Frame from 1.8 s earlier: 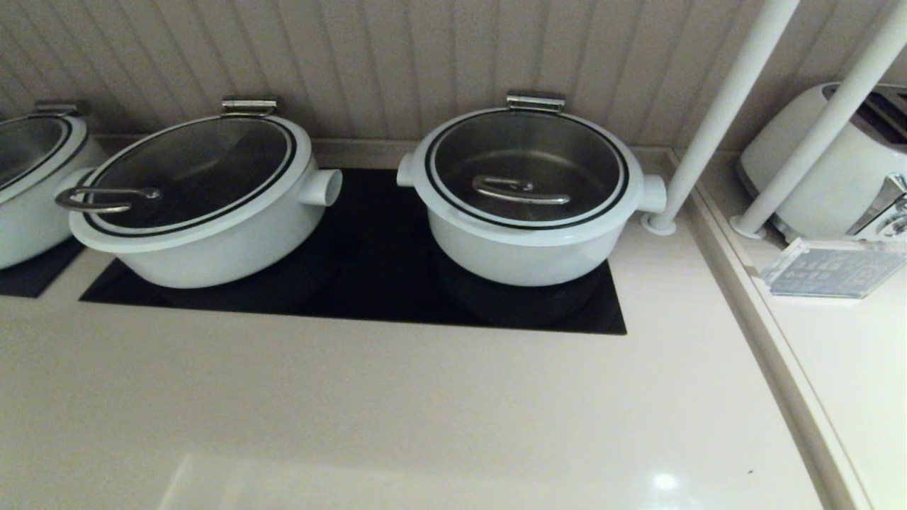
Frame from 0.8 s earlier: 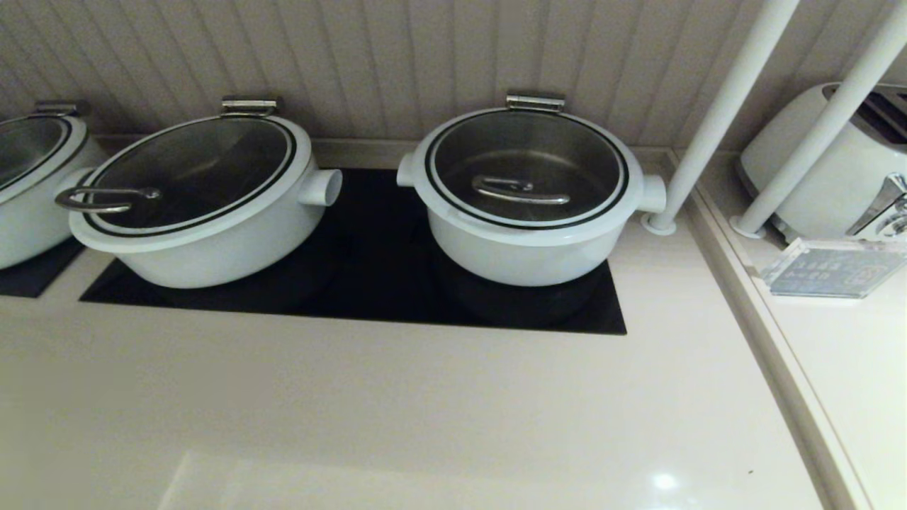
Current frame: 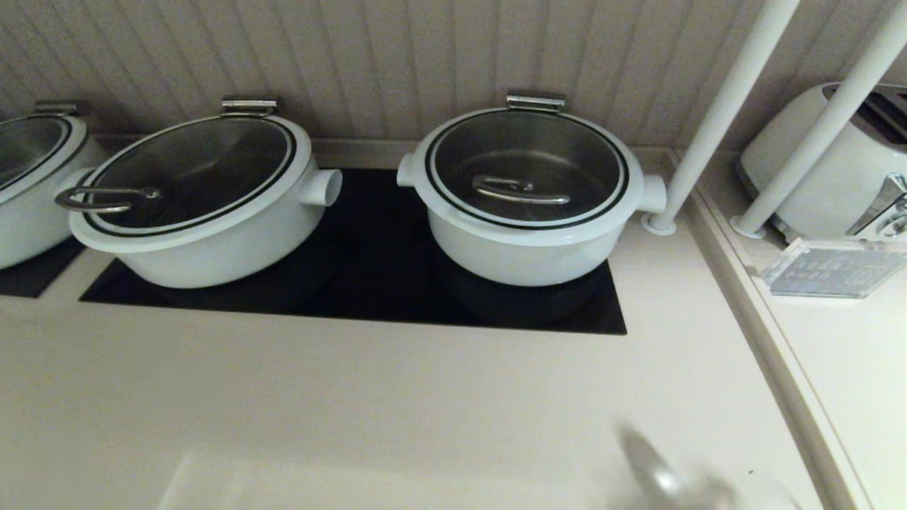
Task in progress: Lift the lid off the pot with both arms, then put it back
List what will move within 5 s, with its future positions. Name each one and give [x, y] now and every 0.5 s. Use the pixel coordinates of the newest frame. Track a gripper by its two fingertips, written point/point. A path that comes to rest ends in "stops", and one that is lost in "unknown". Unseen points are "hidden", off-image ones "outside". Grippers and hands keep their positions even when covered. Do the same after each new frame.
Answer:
robot's right gripper: [904, 329]/[906, 326] [738, 263]/[739, 260] [600, 258]/[602, 256] [558, 242]/[559, 240] [537, 231]/[539, 230] [528, 216]/[530, 215] [527, 208]/[529, 207] stops

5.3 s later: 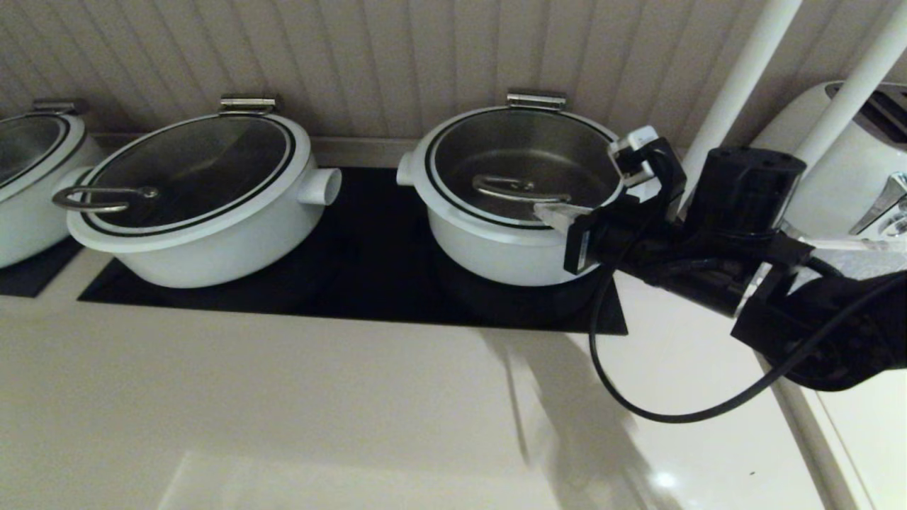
robot's right gripper: [529, 210]/[531, 209] [530, 213]/[532, 212] [530, 213]/[532, 212] [529, 205]/[531, 204] [530, 197]/[532, 196] [537, 185]/[540, 185] [539, 176]/[541, 176] [537, 183]/[539, 183] [524, 187]/[526, 186] [514, 172]/[517, 171] [516, 167]/[519, 166]

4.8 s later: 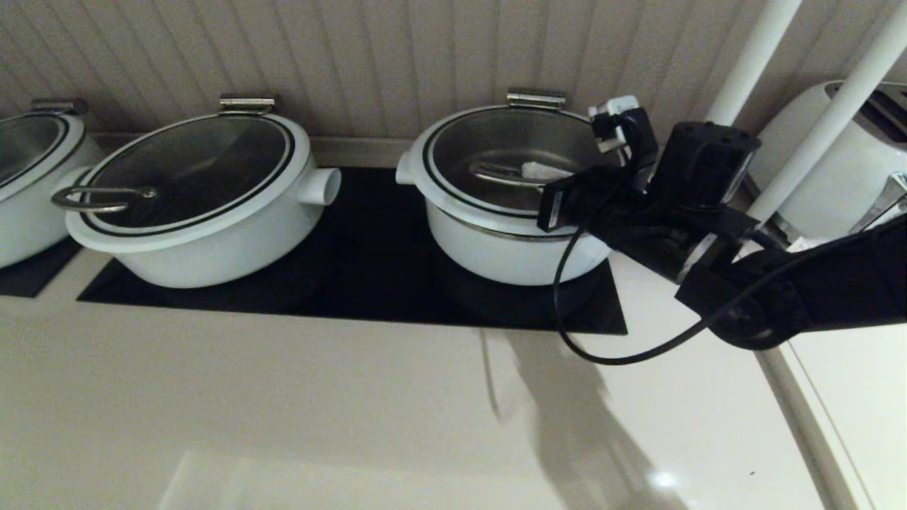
robot's left gripper: outside outside [8, 507]/[12, 509] outside [61, 161]/[65, 163] [210, 132]/[212, 134] [362, 185]/[364, 186] [402, 244]/[404, 246] [423, 239]/[426, 240] [443, 216]/[445, 217] [454, 212]/[456, 213]
robot's right gripper: [515, 169]/[517, 169] [518, 160]/[521, 159] [519, 153]/[521, 152] [519, 148]/[522, 148] [519, 147]/[521, 146] [519, 145]/[522, 144] [519, 138]/[521, 137] [522, 135]/[524, 135] stops

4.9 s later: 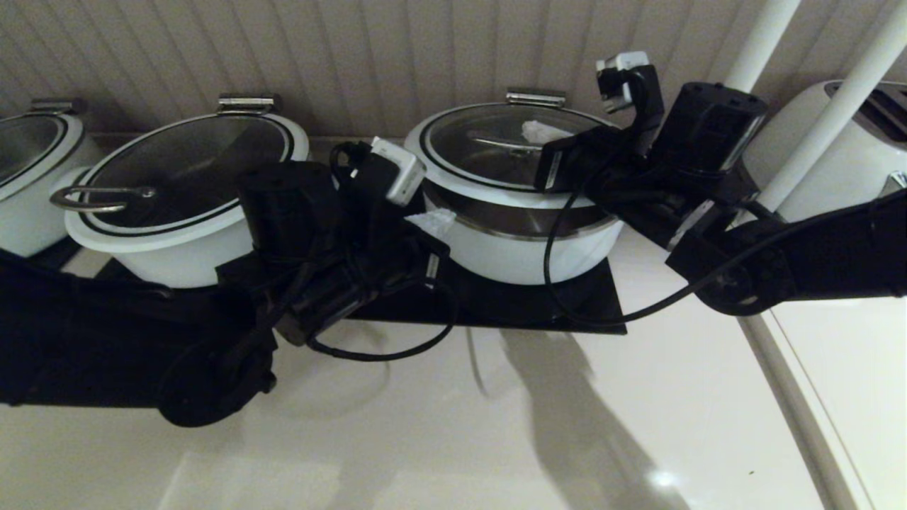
robot's left gripper: [452, 214]/[455, 215] [461, 196]/[463, 197] [466, 189]/[468, 189] [469, 190]/[471, 191] [472, 183]/[474, 183] [471, 181]/[474, 181] [469, 176]/[471, 177] [469, 176]/[472, 177] [470, 178]/[472, 179] [470, 179]/[473, 180] [472, 168]/[474, 168]
robot's right gripper: [522, 129]/[525, 128] [522, 127]/[525, 127] [522, 127]/[525, 127] [522, 127]/[525, 127] [523, 127]/[525, 126] [524, 131]/[526, 130] [530, 136]/[532, 135] [541, 145]/[543, 144] [561, 148]/[563, 148] [597, 168]/[600, 168] [613, 223]/[615, 222]

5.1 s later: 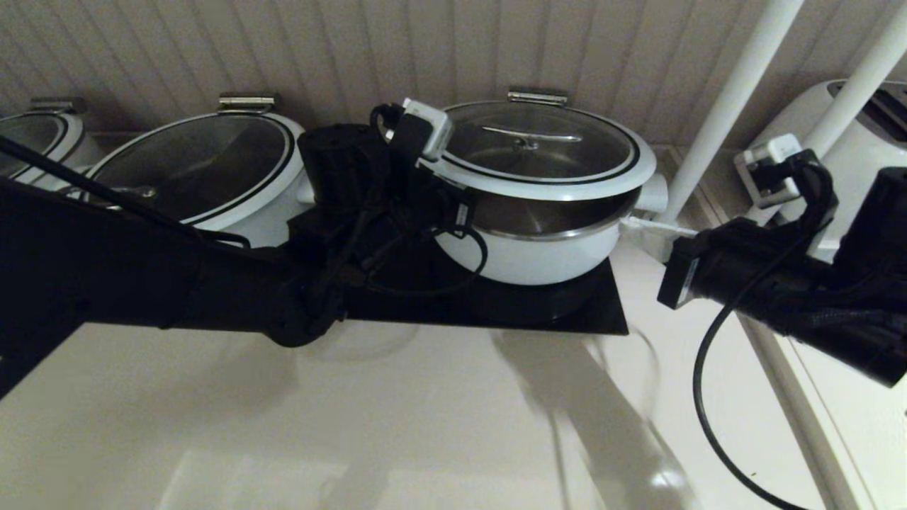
robot's left gripper: [472, 167]/[474, 168] [472, 167]/[474, 168] [472, 168]/[474, 169] [472, 168]/[474, 169] [472, 169]/[474, 170] [472, 169]/[474, 170] [472, 171]/[474, 172] [465, 196]/[467, 197] [450, 193]/[452, 195] [408, 216]/[410, 218] [357, 278]/[359, 279]
robot's right gripper: [612, 227]/[615, 226] [592, 209]/[594, 208] [575, 206]/[577, 205] [566, 189]/[568, 188] [562, 191]/[564, 190] [568, 184]/[571, 184] [572, 171]/[575, 171] [572, 170]/[574, 169] [572, 167]/[574, 166] [573, 152]/[575, 152] [573, 151]/[575, 150]

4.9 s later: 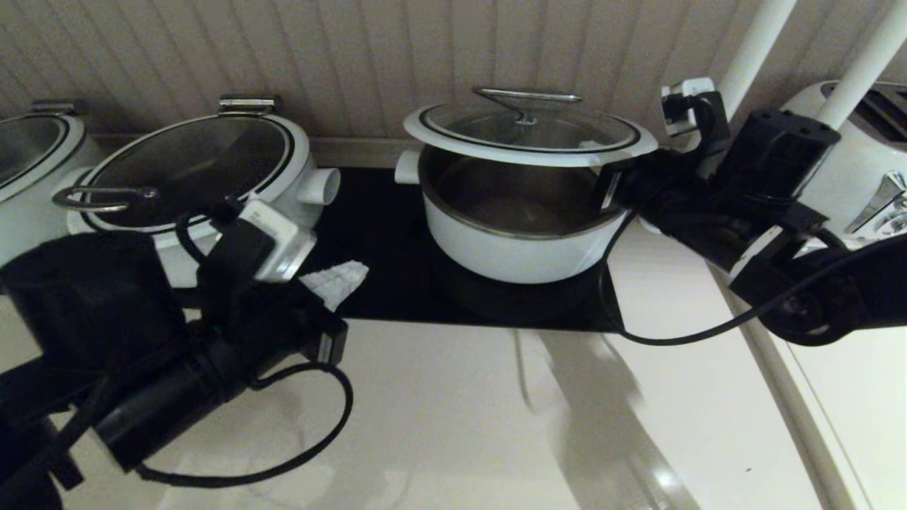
robot's left gripper: [363, 267]/[365, 268] [310, 356]/[313, 358] [267, 465]/[270, 467] outside outside outside outside outside outside outside outside
robot's right gripper: [573, 150]/[575, 150] [574, 145]/[576, 145] [574, 144]/[576, 144] [575, 143]/[577, 143] [575, 143]/[577, 142] [577, 139]/[580, 139] [578, 138]/[580, 138] [578, 138]/[580, 138] [583, 135]/[586, 134] [590, 132]/[593, 131] [591, 132]/[593, 131]

